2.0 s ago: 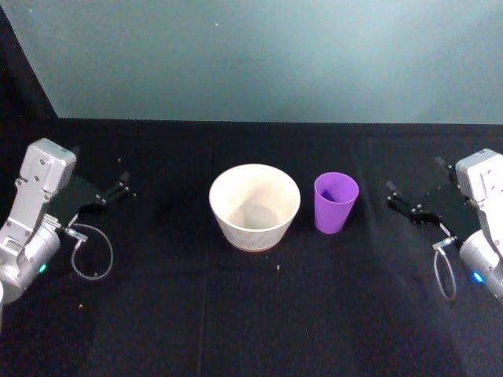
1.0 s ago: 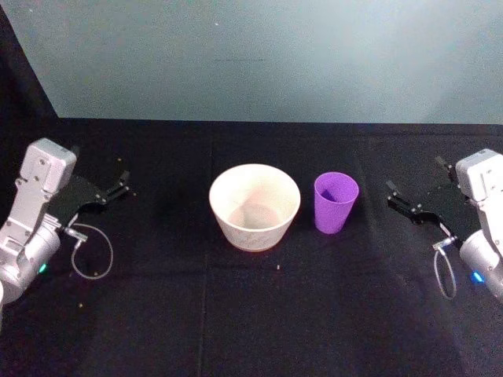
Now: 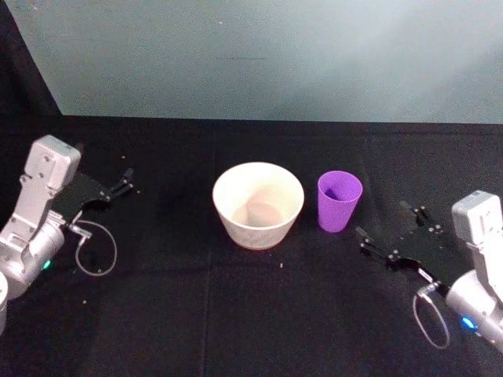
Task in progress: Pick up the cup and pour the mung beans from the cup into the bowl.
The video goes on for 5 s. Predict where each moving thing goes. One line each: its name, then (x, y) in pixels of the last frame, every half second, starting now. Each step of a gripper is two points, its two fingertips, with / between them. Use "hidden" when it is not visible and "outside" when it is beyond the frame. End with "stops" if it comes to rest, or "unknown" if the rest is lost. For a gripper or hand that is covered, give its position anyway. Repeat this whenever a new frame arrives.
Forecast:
purple cup: (339, 200) (339, 200) (339, 200) (339, 198) (343, 185) (343, 159) stops
robot's right gripper: (356, 231)/(397, 205) (330, 217)/(369, 193) (314, 206)/(351, 183) (311, 202)/(341, 183) (319, 184)/(347, 167) (321, 157)/(349, 139) stops

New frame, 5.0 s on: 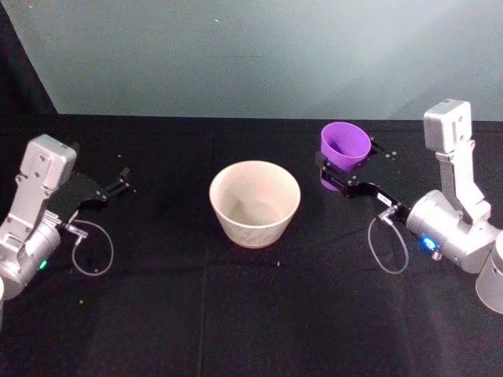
purple cup: (343, 155) (343, 157) (343, 159) (343, 159) (347, 159) (326, 154) (305, 149) (292, 148) (285, 155) (280, 159) (277, 160)
robot's right gripper: (320, 157)/(349, 139) (320, 157)/(349, 139) (320, 157)/(349, 139) (320, 157)/(349, 139) (320, 157)/(349, 139) (309, 154)/(337, 129) (281, 160)/(301, 127) (276, 164)/(288, 127) (274, 168)/(276, 133) (271, 172)/(268, 139) (268, 173)/(261, 141)

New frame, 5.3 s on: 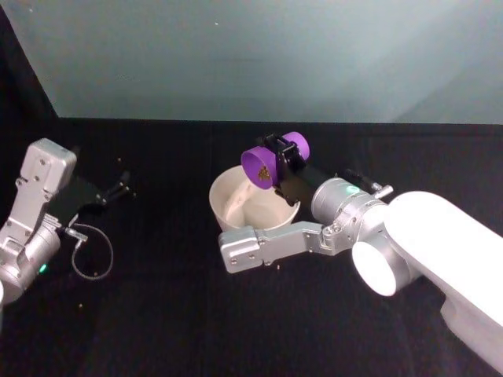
mung beans: (267, 172) (266, 176) (262, 180) (259, 191) (258, 198) (256, 204) (255, 208) (255, 211) stops
robot's right gripper: (267, 173)/(259, 142) (269, 176)/(259, 145) (269, 177)/(258, 147) (269, 177)/(258, 147) (270, 176)/(258, 146) (270, 177)/(258, 147) (271, 175)/(258, 146) (271, 175)/(256, 148) (274, 175)/(253, 153) (272, 174)/(249, 155) (273, 174)/(247, 159)

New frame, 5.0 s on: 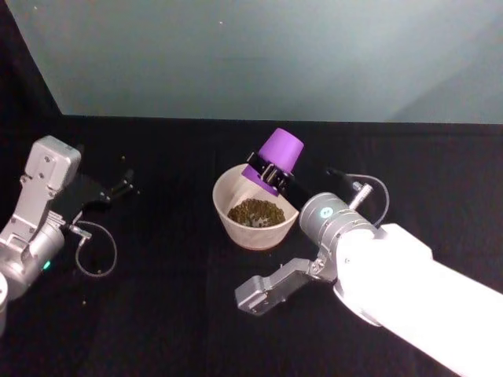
purple cup: (274, 162) (275, 157) (299, 148) (324, 149) (334, 152) (338, 156) (340, 173) (342, 185) (342, 190) stops
robot's right gripper: (273, 174)/(247, 159) (274, 170)/(248, 155) (287, 160)/(291, 124) (309, 159)/(334, 129) (316, 157)/(344, 131) (318, 157)/(346, 131) (320, 177)/(346, 156) (322, 185)/(348, 168) (318, 187)/(353, 164) (322, 170)/(360, 145) (368, 134)/(415, 113)

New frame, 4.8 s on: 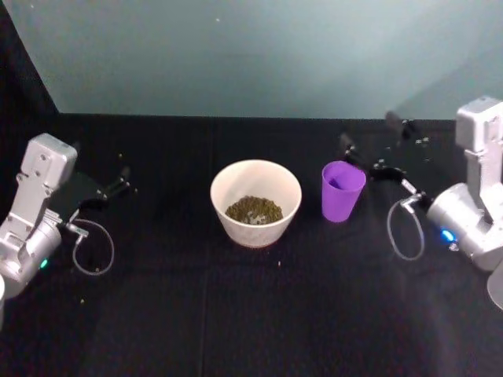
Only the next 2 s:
robot's right gripper: (344, 141)/(388, 118) (390, 147)/(437, 129) (386, 177)/(430, 161) stops

